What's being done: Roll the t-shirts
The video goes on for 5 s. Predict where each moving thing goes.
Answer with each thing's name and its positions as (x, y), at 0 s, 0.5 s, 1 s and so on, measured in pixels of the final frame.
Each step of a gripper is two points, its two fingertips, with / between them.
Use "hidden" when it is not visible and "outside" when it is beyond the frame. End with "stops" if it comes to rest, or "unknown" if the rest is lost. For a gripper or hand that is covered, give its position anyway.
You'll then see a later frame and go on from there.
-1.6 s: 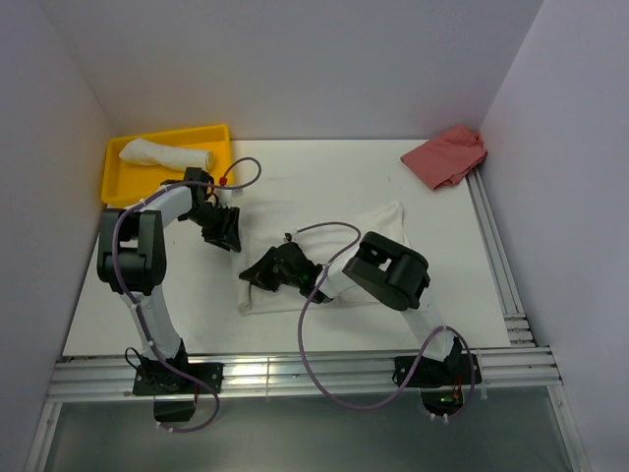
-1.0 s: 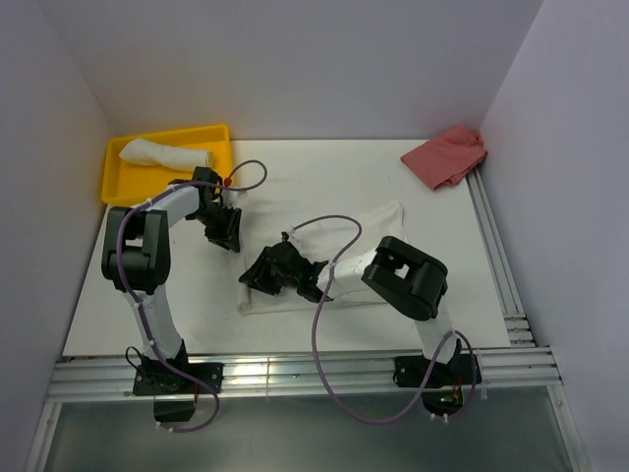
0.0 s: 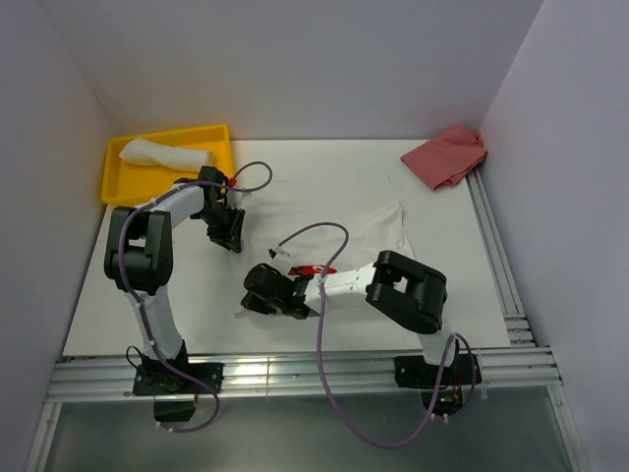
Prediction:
robot's left gripper: (234, 250)/(240, 251) (236, 250)/(240, 251) (236, 250)/(240, 251) (236, 250)/(240, 251) (236, 250)/(240, 251) (235, 249)/(240, 251) (230, 244)/(245, 249) (231, 219)/(248, 223) (230, 238)/(245, 240) (242, 243)/(250, 244) (243, 246)/(243, 246)
robot's right gripper: (243, 303)/(245, 304) (239, 306)/(245, 308) (249, 317)/(258, 318) (223, 287)/(233, 287) (231, 283)/(242, 283) (233, 290)/(248, 290) (239, 294)/(247, 293) (243, 293)/(245, 293) (246, 296)/(248, 297) (246, 297)/(247, 298) (234, 290)/(248, 296)

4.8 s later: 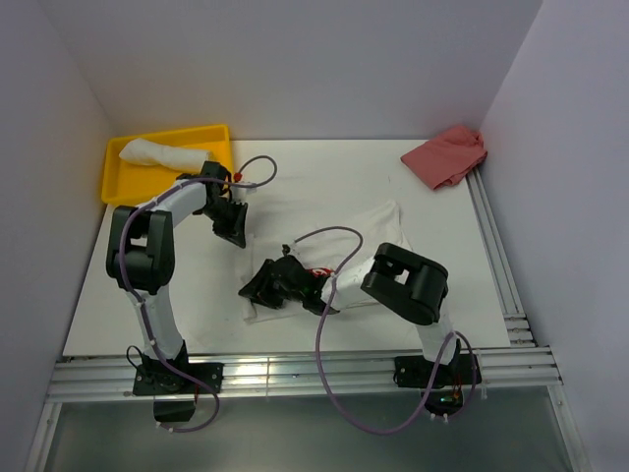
robot's left gripper: (245, 246)/(245, 246) (242, 246)/(242, 246) (242, 246)/(242, 246) (243, 246)/(243, 246) (241, 244)/(248, 246) (222, 220)/(237, 223) (231, 254)/(243, 255) (234, 254)/(244, 255) (232, 243)/(234, 244) stops
robot's right gripper: (240, 292)/(249, 297) (231, 284)/(249, 287) (227, 273)/(246, 273) (234, 274)/(250, 273) (240, 277)/(243, 277) (246, 280)/(247, 280) (239, 278)/(240, 279) (236, 275)/(237, 276) (235, 271)/(236, 272) (239, 275)/(248, 277) (250, 285)/(250, 285)

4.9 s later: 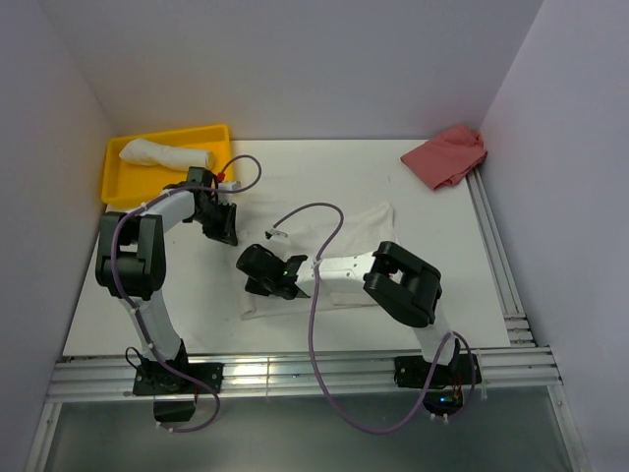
robot's left gripper: (233, 243)/(237, 243) (228, 234)/(243, 236) (237, 251)/(247, 252) (248, 253)/(249, 253) (247, 253)/(248, 253) (247, 253)/(248, 253) (247, 253)/(249, 253) (242, 240)/(255, 244) (234, 227)/(248, 230) (245, 251)/(254, 252) (250, 251)/(256, 253)
robot's right gripper: (249, 285)/(249, 285) (255, 289)/(255, 289) (255, 288)/(255, 288) (256, 285)/(264, 287) (238, 265)/(250, 267) (240, 276)/(254, 276) (241, 285)/(255, 284) (249, 286)/(250, 286) (252, 285)/(253, 286) (251, 288)/(252, 289) (251, 284)/(264, 288)

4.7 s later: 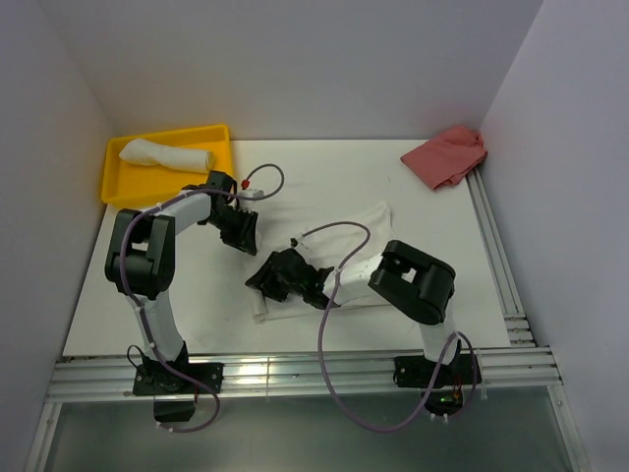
robot's left gripper: (250, 251)/(256, 253) (250, 251)/(256, 253) (250, 251)/(256, 253) (249, 249)/(258, 252) (249, 239)/(264, 244) (251, 231)/(267, 236) (238, 244)/(253, 248) (246, 251)/(249, 252) (248, 249)/(251, 250) stops
robot's right gripper: (247, 283)/(257, 289) (246, 275)/(260, 279) (241, 279)/(256, 279) (249, 291)/(265, 291) (260, 295)/(262, 295) (256, 305)/(258, 305) (249, 303)/(250, 304) (250, 301)/(251, 302) (252, 290)/(266, 297) (230, 274)/(248, 278) (237, 279)/(254, 280)

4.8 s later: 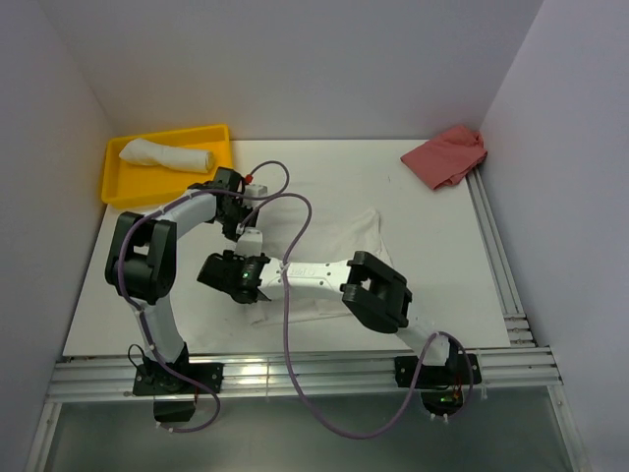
robot's left gripper: (252, 246)/(254, 247) (253, 246)/(256, 246) (251, 243)/(260, 246) (248, 233)/(263, 237) (235, 231)/(251, 234) (243, 242)/(253, 244) (246, 242)/(256, 245) (246, 243)/(258, 246) (245, 240)/(261, 245) (246, 227)/(263, 232) (242, 228)/(258, 231)
robot's right gripper: (232, 278)/(250, 279) (243, 282)/(261, 282) (253, 289)/(270, 289) (260, 289)/(264, 289) (246, 280)/(249, 281) (242, 280)/(255, 285) (241, 274)/(258, 277) (230, 268)/(247, 268) (240, 275)/(257, 275) (251, 280)/(267, 280) (258, 278)/(263, 278)

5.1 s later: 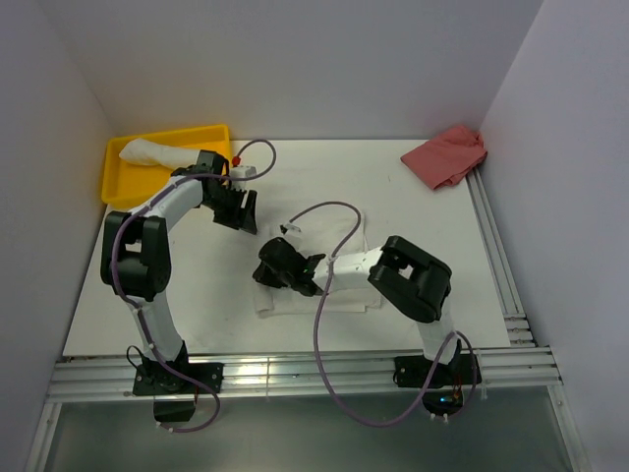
white t-shirt: (313, 262) (308, 262) (307, 261) (307, 260) (308, 260) (309, 260) (307, 259) (302, 258) (297, 256) stops
robot's left gripper: (241, 228)/(257, 232) (244, 236)/(258, 239) (255, 240)/(257, 240) (255, 240)/(257, 241) (252, 240)/(260, 242) (250, 236)/(264, 240) (250, 232)/(265, 236) (243, 230)/(258, 233) (237, 232)/(258, 237) (245, 242)/(252, 244) (250, 244)/(253, 244)
robot's right gripper: (255, 276)/(260, 277) (250, 277)/(254, 279) (247, 276)/(263, 280) (234, 266)/(252, 267) (241, 274)/(258, 274) (253, 278)/(270, 278) (263, 278)/(268, 278) (244, 272)/(248, 273) (246, 272)/(250, 274) stops

